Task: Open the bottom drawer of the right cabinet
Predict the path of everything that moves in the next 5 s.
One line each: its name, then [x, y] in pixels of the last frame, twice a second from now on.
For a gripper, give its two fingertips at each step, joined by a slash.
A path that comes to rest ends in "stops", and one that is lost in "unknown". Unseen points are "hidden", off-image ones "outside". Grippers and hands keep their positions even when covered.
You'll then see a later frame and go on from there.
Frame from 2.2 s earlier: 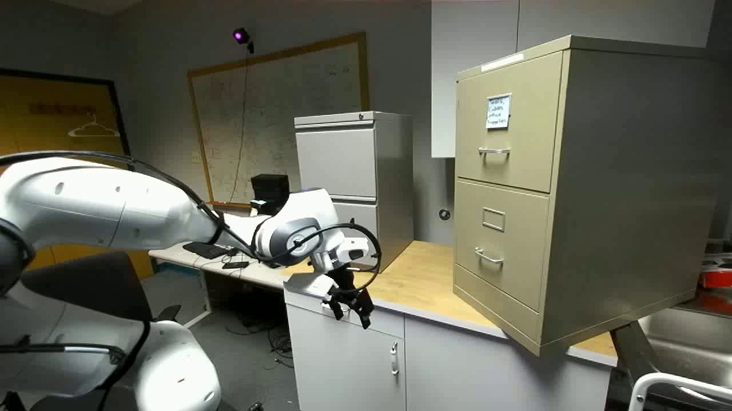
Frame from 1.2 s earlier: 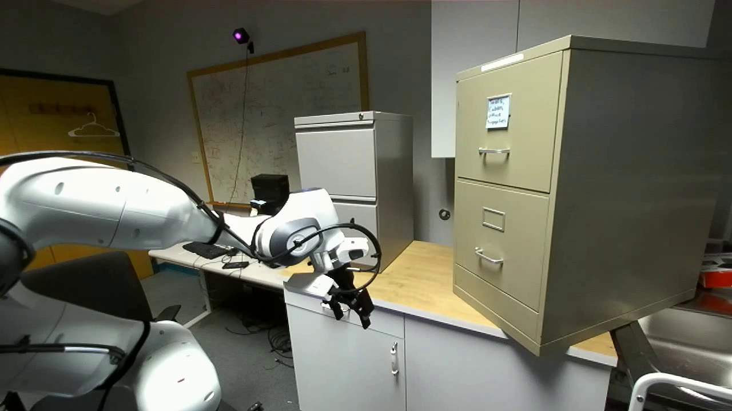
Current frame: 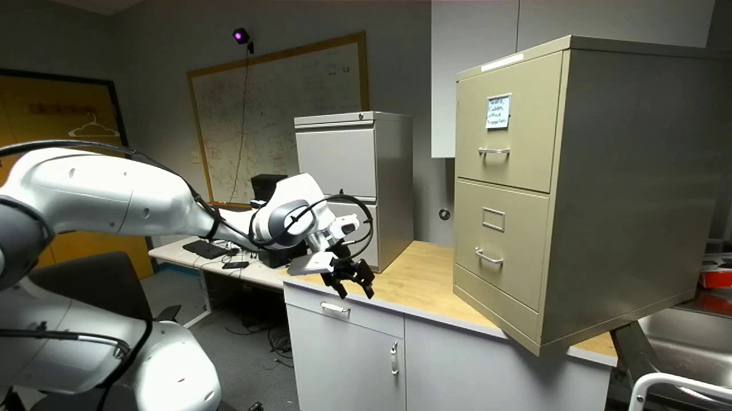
gripper: [371, 297]/[346, 297] [383, 262]/[360, 273] [409, 239]/[387, 256] [437, 238]/[416, 256] [465, 227]/[445, 246] [488, 236]/[467, 256] [496, 255]/[474, 273] [493, 261]/[469, 276] [492, 261]/[479, 269] [491, 262]/[487, 264] [490, 262]/[487, 264]

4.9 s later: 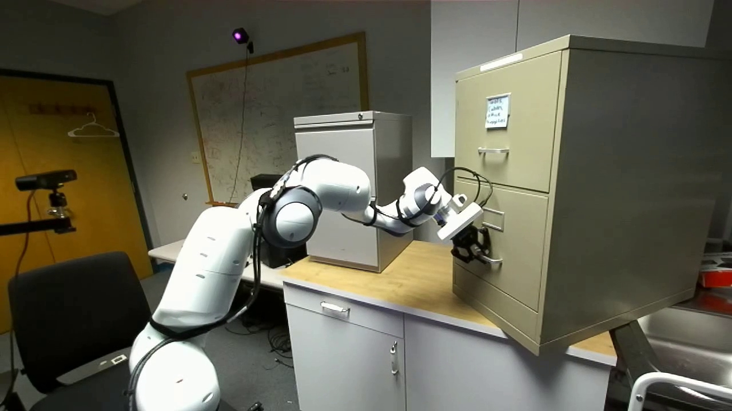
beige filing cabinet drawer with metal handle: [501, 240] [499, 241] [493, 245] [486, 249] [478, 252] [470, 256] [463, 259] stops
gripper: [490, 262]/[487, 264] [486, 263]/[484, 265] [476, 265]/[474, 267] [460, 269]/[457, 271] [444, 273]/[441, 275] [427, 277]/[424, 279] [412, 281]/[405, 286] [403, 283]/[379, 298] [403, 283]/[376, 299] [404, 281]/[377, 297] [403, 278]/[378, 292]

